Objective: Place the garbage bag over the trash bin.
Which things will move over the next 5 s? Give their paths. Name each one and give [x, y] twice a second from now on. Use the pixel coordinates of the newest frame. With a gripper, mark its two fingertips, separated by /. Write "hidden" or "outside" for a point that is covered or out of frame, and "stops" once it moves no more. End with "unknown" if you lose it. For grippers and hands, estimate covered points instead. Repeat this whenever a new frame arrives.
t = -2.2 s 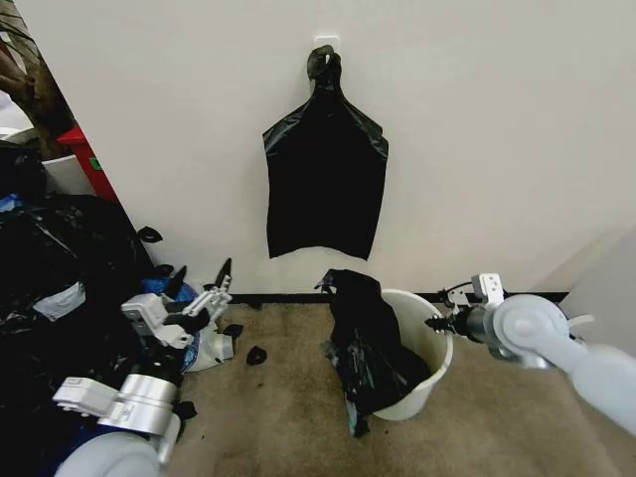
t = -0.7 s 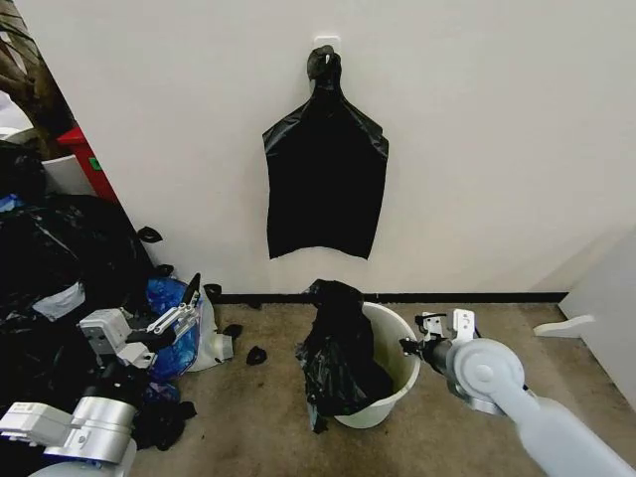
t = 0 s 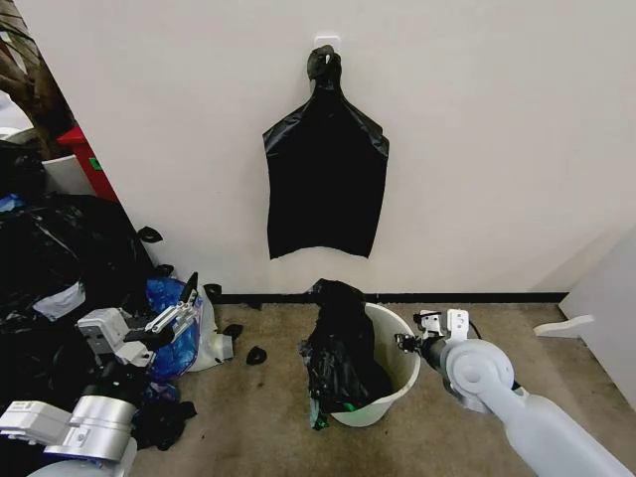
robot's left gripper: [145, 283]/[192, 276] [145, 283]/[193, 277] [155, 285]/[202, 280] [154, 286]/[200, 280] [154, 287]/[200, 281] [155, 285]/[201, 279] [157, 285]/[203, 278] [226, 312]/[265, 316] [275, 290]/[309, 296] [285, 289]/[320, 296] [287, 304]/[323, 319]
robot's right gripper: [410, 336]/[396, 335] [417, 304]/[382, 304] [359, 317]/[322, 318] [344, 322]/[323, 323] [341, 324]/[325, 325] [338, 322]/[338, 322] [348, 313]/[348, 313] [357, 322]/[357, 322] [355, 319]/[355, 319] [352, 301]/[352, 301] [349, 301]/[349, 301]

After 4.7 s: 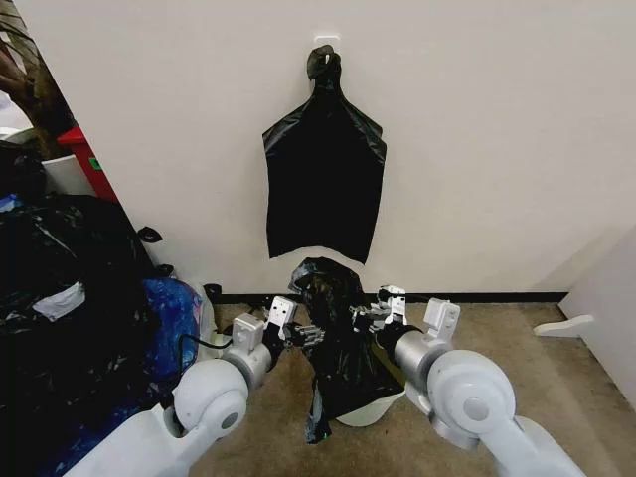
crumpled black garbage bag: [346, 348] [350, 346] [351, 344] [353, 342] [355, 346] [344, 351] [352, 337] [349, 343] [347, 352] [346, 360] [344, 361]
robot's left gripper: [289, 300]/[326, 310] [288, 309]/[324, 322] [309, 311]/[337, 318] [295, 314]/[303, 316] [301, 323]/[302, 323] [316, 318]/[336, 323] [306, 316]/[342, 327] [304, 311]/[342, 323] [272, 269]/[311, 278] [271, 275]/[310, 285] [294, 330]/[331, 346]
robot's right gripper: [349, 302]/[349, 302] [352, 298]/[352, 298] [341, 292]/[341, 292] [357, 286]/[357, 286] [361, 289]/[361, 289] [340, 301]/[339, 301] [345, 287]/[345, 287] [344, 274]/[344, 274] [347, 274]/[347, 274] [349, 315]/[348, 315] [339, 312]/[339, 312]

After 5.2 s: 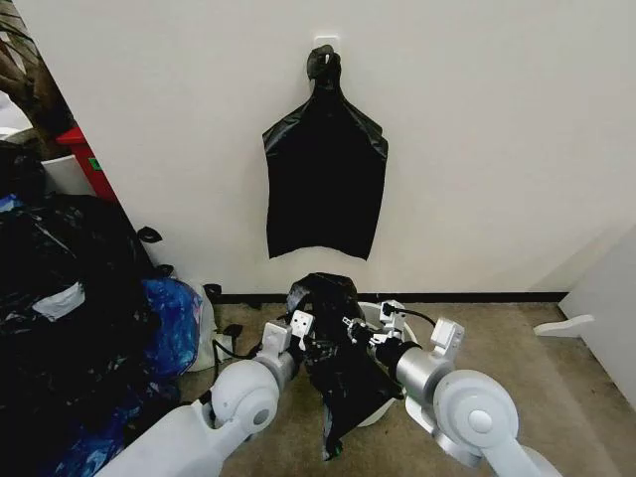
crumpled black garbage bag: [344, 361] [345, 354] [345, 350] [349, 342] [346, 320] [356, 310] [365, 311] [378, 320] [373, 316] [366, 303] [370, 301]
white trash bin: [368, 363] [368, 363] [368, 363] [366, 357] [352, 324] [347, 312] [345, 314] [358, 321] [352, 316] [344, 306] [346, 303]
robot's left gripper: [299, 323]/[335, 337] [308, 332]/[337, 341] [324, 345]/[334, 348] [325, 342]/[327, 342] [307, 305]/[309, 305] [294, 286]/[296, 286] [289, 288]/[291, 289] [305, 290]/[307, 290] [302, 292]/[304, 292] [292, 287]/[294, 287] [294, 279]/[295, 279]
robot's right gripper: [336, 313]/[335, 313] [342, 311]/[342, 311] [346, 312]/[346, 311] [359, 314]/[359, 313] [381, 301]/[381, 301] [414, 291]/[414, 291] [425, 293]/[424, 293] [423, 310]/[423, 310] [429, 308]/[422, 310] [441, 295]/[411, 296] [420, 303]/[382, 306]

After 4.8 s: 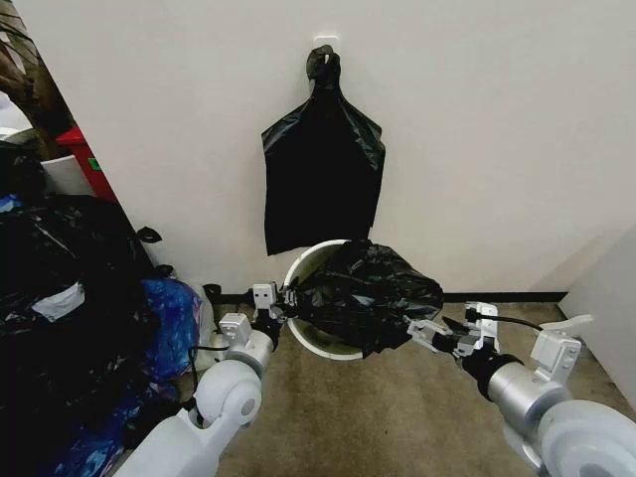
crumpled black garbage bag: [367, 297] [375, 307] [383, 314] [387, 315] [381, 312] [375, 308] [370, 304] [364, 303] [361, 307] [368, 311] [368, 309]
white trash bin: [343, 299] [352, 309] [360, 317] [362, 316] [356, 308] [350, 301] [345, 294] [341, 292] [343, 294] [352, 296] [349, 294]
robot's left gripper: [293, 279]/[294, 279] [304, 281]/[305, 281] [311, 287]/[313, 287] [313, 285]/[315, 285] [310, 280]/[312, 280] [304, 272]/[306, 272] [295, 267]/[297, 267] [290, 259]/[292, 259] [295, 267]/[296, 268] [301, 265]/[302, 265] [296, 263]/[297, 263]
robot's right gripper: [439, 315]/[402, 307] [397, 302]/[360, 317] [372, 310]/[342, 327] [364, 320]/[357, 324] [358, 326]/[358, 326] [340, 374]/[339, 375] [352, 381]/[352, 381] [372, 386]/[360, 387] [390, 361]/[371, 331] [379, 366]/[361, 337] [372, 369]/[364, 359]

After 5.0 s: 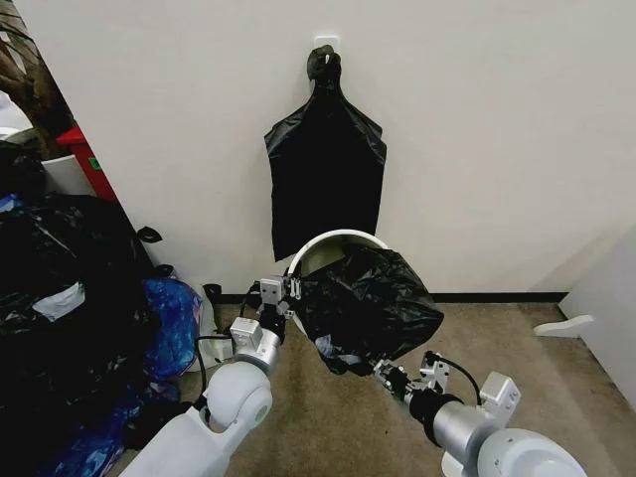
crumpled black garbage bag: [368, 309] [373, 302] [370, 303] [365, 303] [351, 305] [349, 315] [350, 336] [366, 340] [377, 343] [386, 353] [395, 355]
white trash bin: [349, 294] [351, 292] [349, 290] [344, 289] [334, 288] [333, 295] [344, 316] [359, 334] [366, 336] [371, 337] [375, 338]
robot's left gripper: [296, 263]/[297, 263] [297, 269]/[299, 269] [300, 270]/[301, 270] [290, 271]/[291, 270] [282, 271]/[283, 270] [279, 274]/[280, 274] [295, 287]/[296, 287] [322, 291]/[323, 292] [323, 287]/[324, 288] [329, 287]/[330, 288] [339, 292]/[340, 293]
robot's right gripper: [372, 369]/[364, 359] [370, 348]/[370, 348] [371, 359]/[370, 359] [381, 351]/[373, 353] [409, 326]/[373, 341] [411, 309]/[372, 338] [411, 288]/[387, 306] [424, 266]/[421, 268] [429, 282]/[429, 282] [438, 291]/[438, 291] [420, 283]/[420, 284]

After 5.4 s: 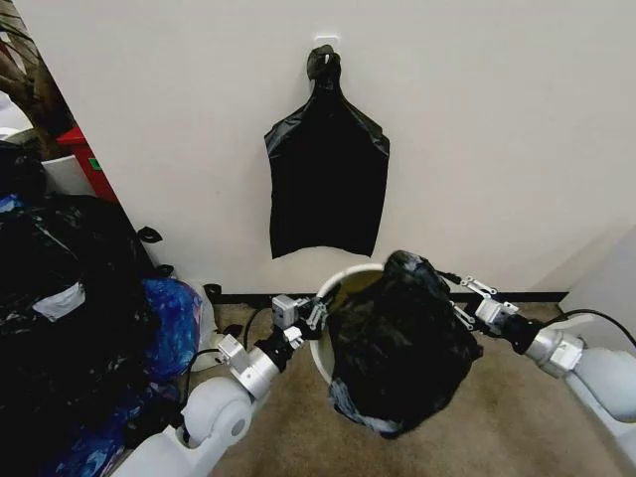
crumpled black garbage bag: [402, 348] [386, 337] [374, 328] [379, 326] [382, 326] [383, 326] [398, 324] [416, 317] [413, 311] [406, 306] [402, 301]
white trash bin: [378, 335] [367, 328] [358, 322] [361, 320] [364, 321] [367, 322] [382, 320] [400, 313] [396, 310] [387, 308] [388, 306]
robot's left gripper: [331, 284]/[332, 284] [319, 287]/[320, 287] [311, 286]/[312, 286] [313, 283]/[314, 283] [318, 279]/[319, 279] [322, 281]/[323, 282] [324, 281]/[329, 282] [303, 271]/[329, 278] [338, 294]/[373, 306] [353, 303]/[376, 311] [361, 303]/[365, 304]
robot's right gripper: [435, 274]/[427, 286] [486, 246]/[455, 275] [460, 282]/[415, 286] [458, 315]/[414, 315] [440, 323]/[411, 318] [426, 317]/[420, 316] [436, 313]/[433, 312] [456, 302]/[454, 301] [456, 285]/[453, 285] [444, 277]/[442, 277] [442, 277]/[439, 277]

